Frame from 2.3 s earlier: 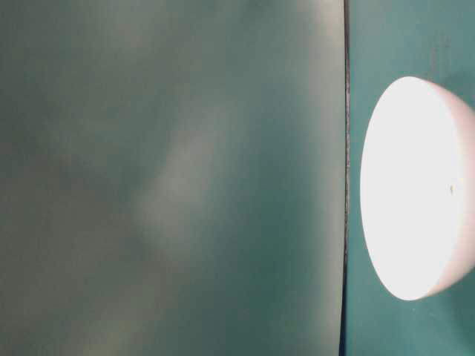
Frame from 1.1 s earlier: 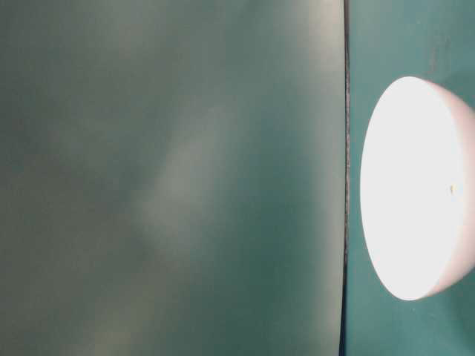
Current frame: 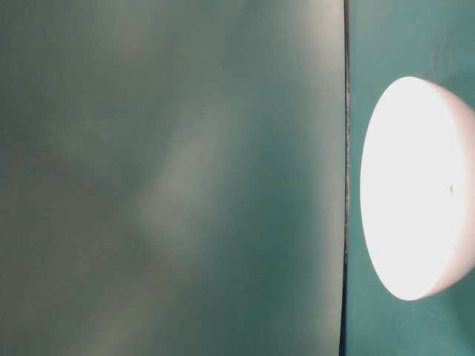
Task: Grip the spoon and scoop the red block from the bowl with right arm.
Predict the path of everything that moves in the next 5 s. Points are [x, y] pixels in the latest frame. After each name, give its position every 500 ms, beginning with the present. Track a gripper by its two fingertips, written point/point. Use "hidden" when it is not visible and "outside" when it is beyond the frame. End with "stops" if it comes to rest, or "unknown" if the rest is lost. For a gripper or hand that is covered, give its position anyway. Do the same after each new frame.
red plastic spoon: hidden [186, 69] [185, 115] [288, 150] [371, 112] [409, 132] [410, 180] [421, 152] [418, 129] [413, 111] [417, 120]
small red block: [459, 193] [459, 193] [459, 193] [459, 193] [459, 193] [459, 208] [437, 247] [441, 214] [445, 200] [449, 191] hidden
robot's right gripper: outside outside [137, 9]/[168, 30] [227, 81]/[246, 93] [314, 65]/[308, 77] [371, 92]/[357, 102] [381, 136]/[365, 141] [399, 116]/[382, 118] [398, 92]/[382, 95] [379, 76]/[365, 80] [375, 114]/[360, 114]

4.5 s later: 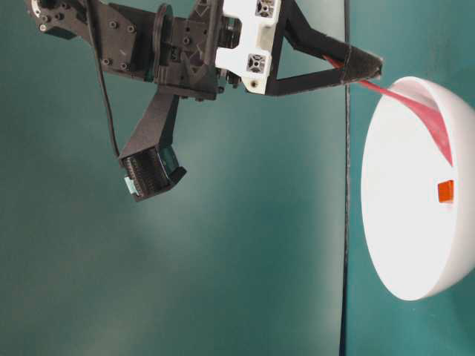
red plastic spoon: [413, 111] [417, 119] [421, 128] [418, 129] [408, 123] [413, 133] [419, 157] [416, 171] [413, 182] [412, 191] [415, 184]
small red block: [449, 191] hidden hidden hidden hidden hidden [450, 235] [440, 240] [432, 253] [427, 261] [432, 238]
white bowl: [422, 188] [422, 188] [422, 188] [422, 188] [422, 188] [422, 188] [422, 188] [422, 188] [420, 196] [420, 203] [421, 196]
robot's right gripper: [380, 76]/[365, 80] [375, 112]/[360, 112] [388, 106]/[371, 109] [386, 72]/[368, 80] [367, 86]/[351, 93] [365, 101]/[349, 109] [387, 122]/[368, 127] [383, 133]/[365, 135] [373, 154]/[356, 153] [390, 145]/[371, 145] [397, 140]/[378, 138]

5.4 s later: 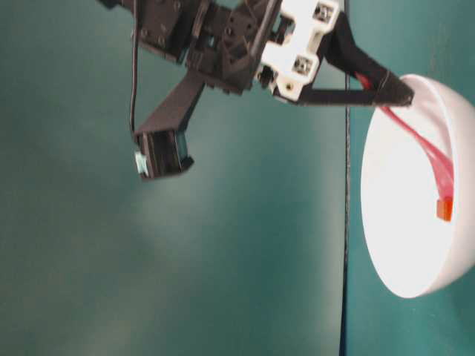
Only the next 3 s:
red plastic spoon: [425, 147] [412, 137] [356, 148] [244, 131] [214, 129] [200, 130] [197, 133]
small red block: [447, 209] [426, 198] [362, 206] [245, 180] [215, 178] [201, 178] [198, 179]
robot's right gripper: [413, 102]/[392, 104] [395, 86]/[377, 90] [341, 93]/[330, 97] [203, 54]/[208, 64] [182, 45]/[188, 56] [163, 59]/[172, 69] [164, 58]/[173, 68]

